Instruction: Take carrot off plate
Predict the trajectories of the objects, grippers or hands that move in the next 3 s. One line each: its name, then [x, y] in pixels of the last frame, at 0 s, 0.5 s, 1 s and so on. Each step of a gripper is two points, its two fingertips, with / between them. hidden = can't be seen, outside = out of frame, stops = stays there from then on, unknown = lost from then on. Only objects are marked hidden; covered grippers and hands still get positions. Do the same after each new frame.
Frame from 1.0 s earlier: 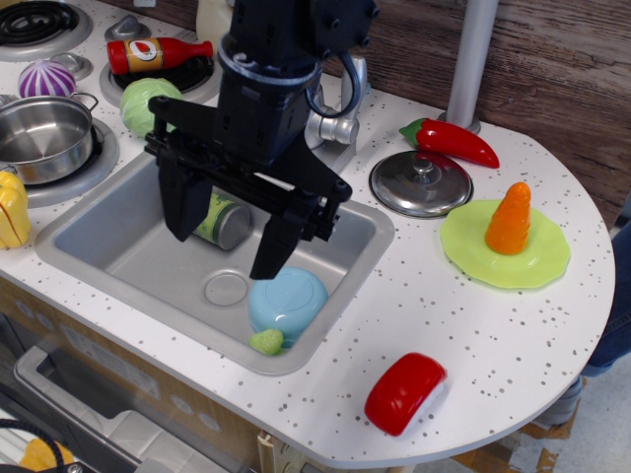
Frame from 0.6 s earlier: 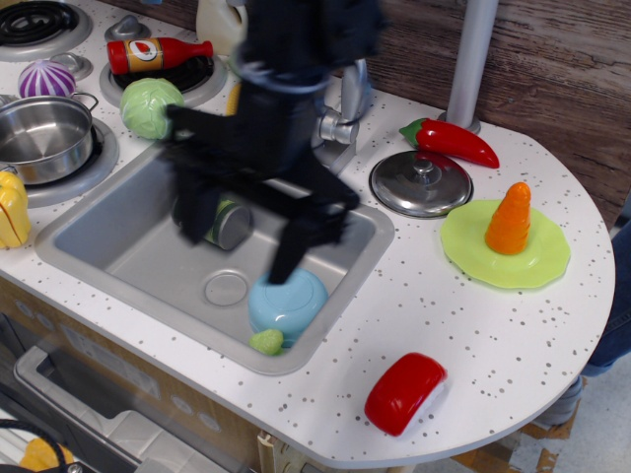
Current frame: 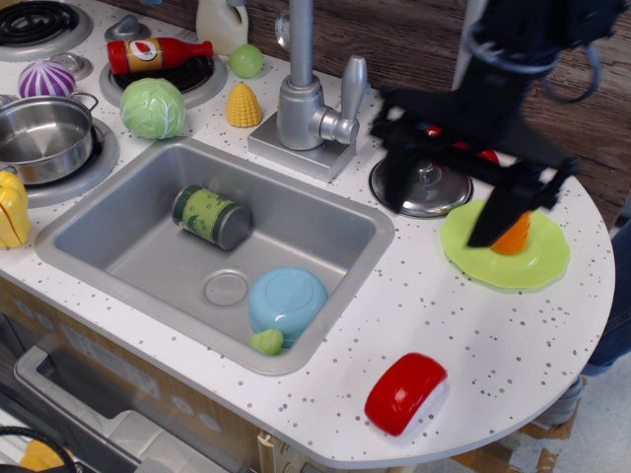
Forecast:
orange toy carrot: [509, 221] [509, 221] [509, 221] [509, 221] [508, 220] [486, 241] [464, 263]
black robot gripper: [394, 210]/[474, 245] [449, 197]/[519, 229] [483, 198]/[549, 226] [482, 199]/[541, 225] [489, 206]/[531, 223] [470, 227]/[511, 242] [452, 247]/[491, 262]

